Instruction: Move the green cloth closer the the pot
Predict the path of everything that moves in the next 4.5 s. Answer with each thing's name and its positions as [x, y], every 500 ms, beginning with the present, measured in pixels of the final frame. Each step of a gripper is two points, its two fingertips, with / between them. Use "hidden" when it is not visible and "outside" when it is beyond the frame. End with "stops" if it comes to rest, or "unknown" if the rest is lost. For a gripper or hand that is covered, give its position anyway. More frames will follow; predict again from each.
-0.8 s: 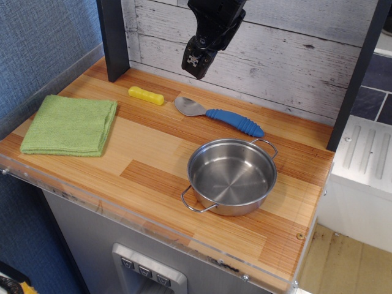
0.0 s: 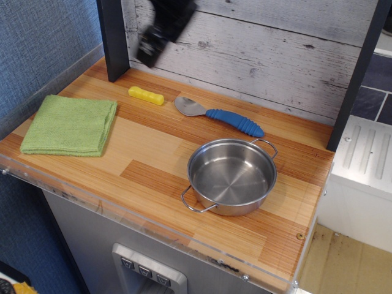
green cloth: [70, 126] [70, 126] [70, 126] [70, 126] [70, 126] [70, 126] [70, 126] [95, 138] [136, 156] [159, 166]
black robot gripper: [146, 64]/[170, 40] [84, 69]/[104, 44] [55, 88]/[73, 63] [59, 106]/[76, 79] [62, 124]/[80, 96] [65, 135]/[83, 107] [68, 142]/[85, 115] [92, 154]/[109, 126] [134, 173]/[152, 143] [157, 183]/[177, 152]

